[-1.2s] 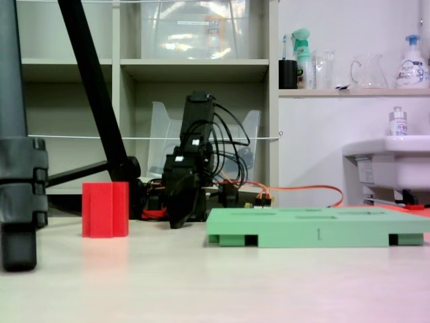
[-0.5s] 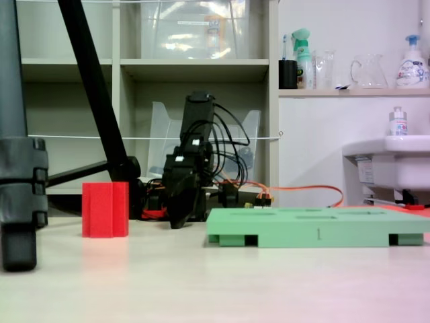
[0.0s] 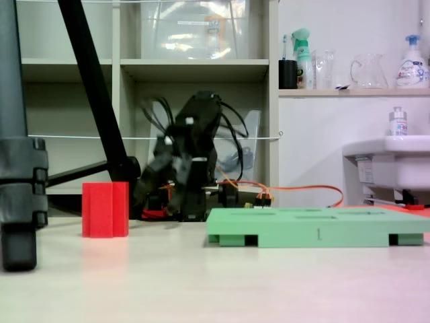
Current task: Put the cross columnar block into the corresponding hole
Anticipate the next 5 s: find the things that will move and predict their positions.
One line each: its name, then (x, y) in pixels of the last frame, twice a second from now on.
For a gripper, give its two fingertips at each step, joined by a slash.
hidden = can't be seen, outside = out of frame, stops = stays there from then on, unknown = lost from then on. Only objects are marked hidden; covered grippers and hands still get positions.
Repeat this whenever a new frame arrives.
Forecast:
red cross-shaped block: (105, 209) (105, 209) (105, 209) (105, 209) (106, 209) (114, 201) (188, 168) (305, 148) (355, 174) (360, 181) (363, 181)
gripper: (142, 213)/(166, 220) (140, 169)/(159, 172) (92, 146)/(136, 152) (83, 178)/(128, 181) (79, 203)/(124, 205) (91, 206)/(131, 206) (157, 150)/(193, 148) (291, 146)/(328, 136) (331, 170)/(366, 158) (338, 178)/(374, 165) (340, 178)/(376, 164)

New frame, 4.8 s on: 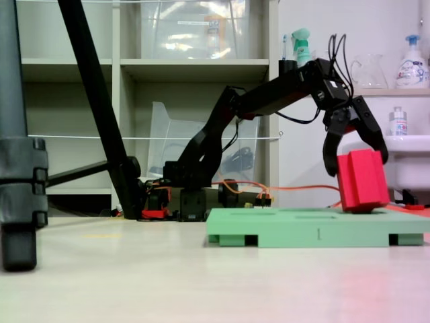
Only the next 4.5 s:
red cross-shaped block: (363, 181) (363, 181) (358, 182) (355, 180) (358, 194) (361, 206) stops
gripper: (340, 178)/(375, 165) (340, 178)/(376, 164) (338, 177)/(373, 164) (332, 176)/(368, 164) (336, 190)/(373, 178) (341, 203)/(378, 192) (306, 112)/(343, 106) (149, 33)/(181, 57) (164, 117)/(166, 147) (174, 200)/(175, 223)

